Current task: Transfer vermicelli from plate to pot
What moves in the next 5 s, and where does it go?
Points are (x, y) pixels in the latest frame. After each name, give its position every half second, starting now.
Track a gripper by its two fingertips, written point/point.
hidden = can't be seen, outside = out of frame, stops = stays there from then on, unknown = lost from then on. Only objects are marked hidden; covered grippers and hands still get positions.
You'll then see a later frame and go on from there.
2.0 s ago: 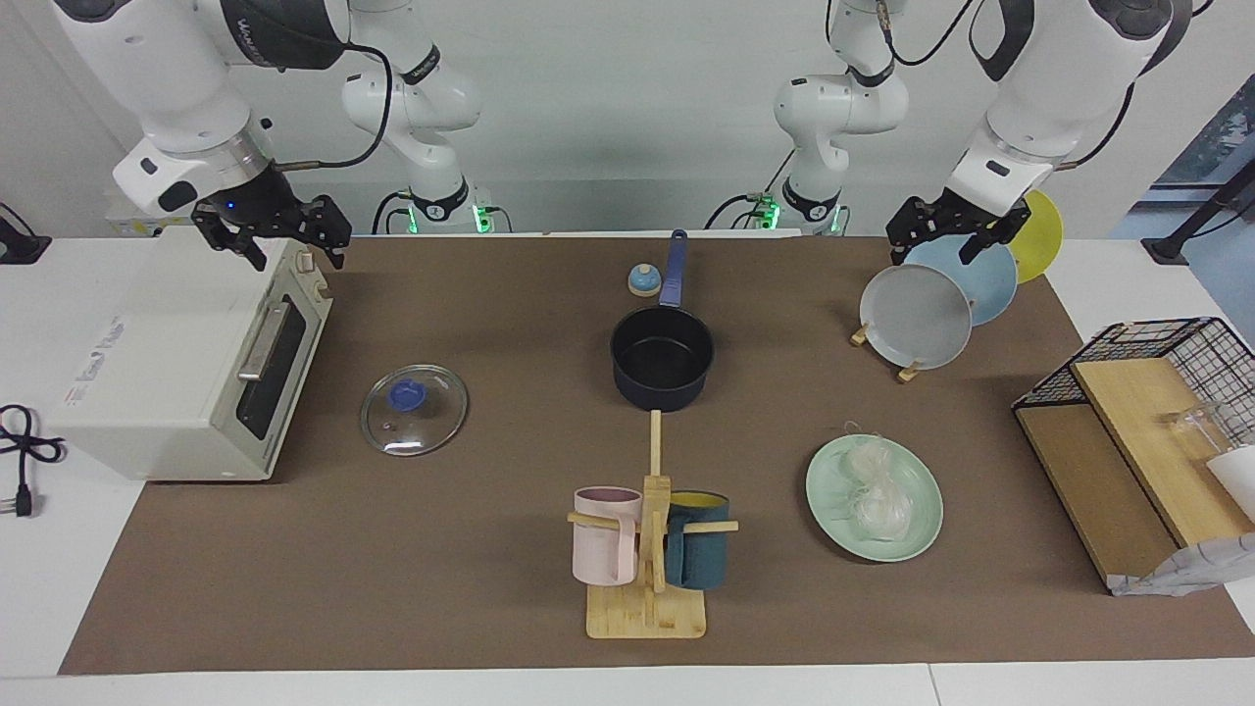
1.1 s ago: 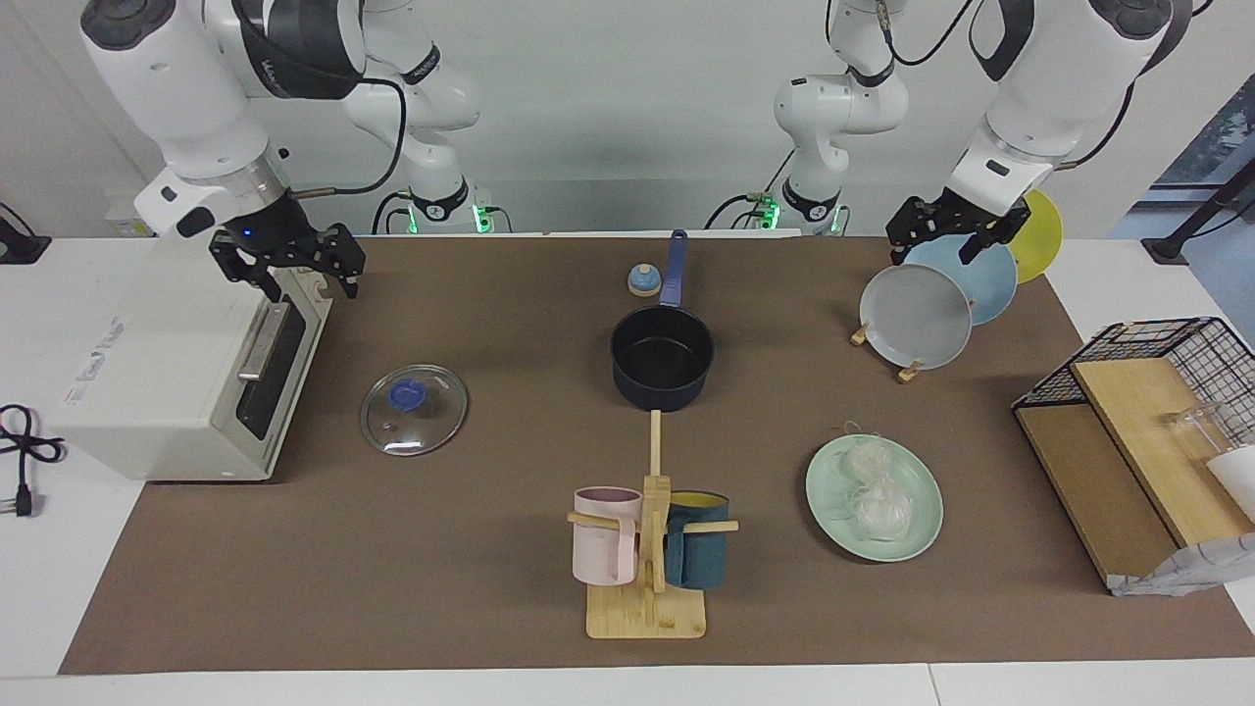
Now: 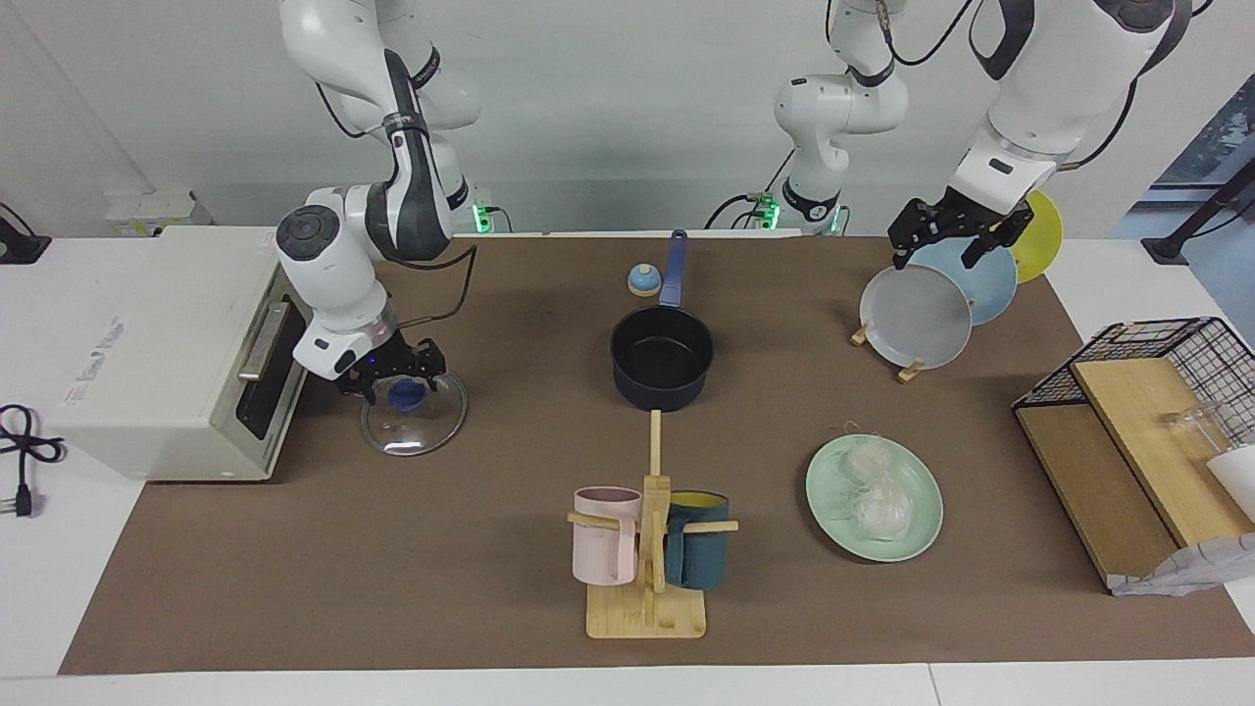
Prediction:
glass lid with blue knob: (414, 408) (414, 408) (414, 408) (414, 408) (403, 404) (386, 372) (376, 344) (381, 325) (398, 324) (410, 324) (429, 324)
white vermicelli bundle: (875, 490) (875, 490) (875, 490) (875, 490) (876, 491) (876, 482) (828, 421) (726, 330) (656, 341) (659, 359) (661, 359)
robot's left gripper: (902, 265)/(966, 263) (894, 321)/(956, 319) (874, 385)/(933, 384) (856, 457)/(914, 464) (855, 483)/(914, 495) (866, 488)/(892, 493) (862, 418)/(877, 420) (690, 301)/(705, 302) (649, 332)/(662, 332) (649, 359)/(666, 360) (777, 338)/(836, 340)
robot's right gripper: (377, 401)/(433, 389) (383, 408)/(437, 392) (386, 409)/(436, 393) (393, 409)/(430, 397) (380, 404)/(420, 391) (363, 378)/(406, 364) (340, 330)/(387, 315) (352, 321)/(399, 306) (370, 318)/(417, 304) (381, 319)/(428, 306) (404, 318)/(450, 306)

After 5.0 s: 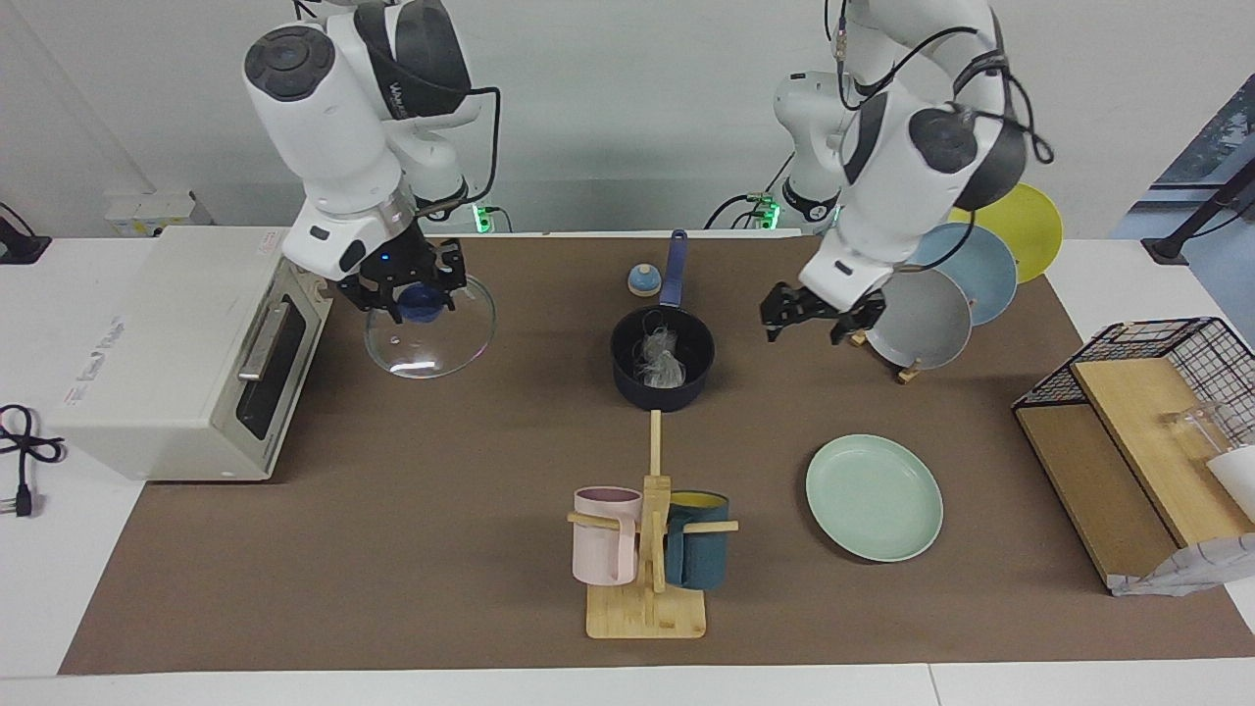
glass lid with blue knob: (429, 324) (592, 328) (654, 336) (660, 341) stops
robot's left gripper: (779, 338)/(837, 340) (873, 283)/(936, 280) (870, 263)/(933, 260) (886, 258)/(948, 254) (887, 259)/(949, 254) (888, 259)/(950, 254) (891, 263)/(953, 258) stops
robot's right gripper: (405, 318)/(451, 307) (595, 313)/(638, 310) (635, 330)/(674, 327) (644, 333)/(682, 332) (646, 332)/(683, 331) (647, 336)/(684, 335) (646, 337)/(683, 336) (645, 339)/(683, 338) (644, 340)/(683, 339) (598, 337)/(657, 337) (403, 284)/(472, 289)

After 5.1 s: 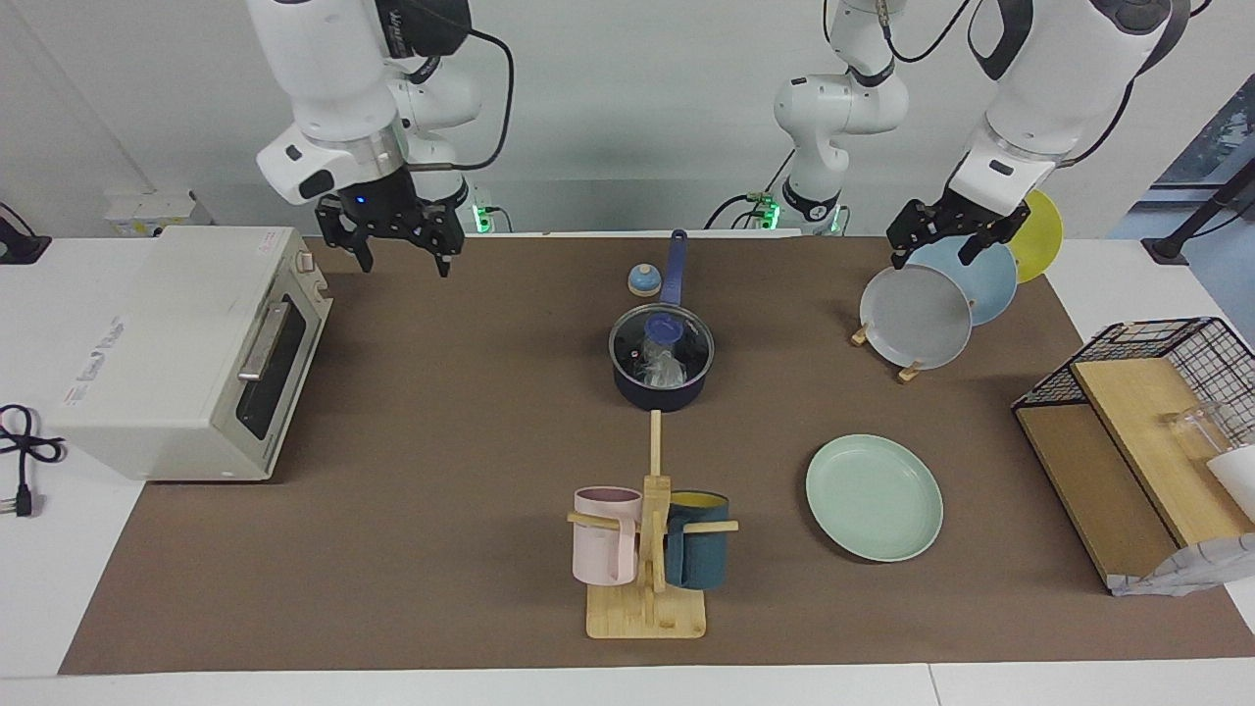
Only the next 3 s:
robot's right gripper: (378, 271)/(448, 275) (320, 257)/(391, 257) (296, 261)/(368, 261) (275, 262)/(346, 264) (278, 262)/(349, 263) (266, 260)/(337, 262) unknown

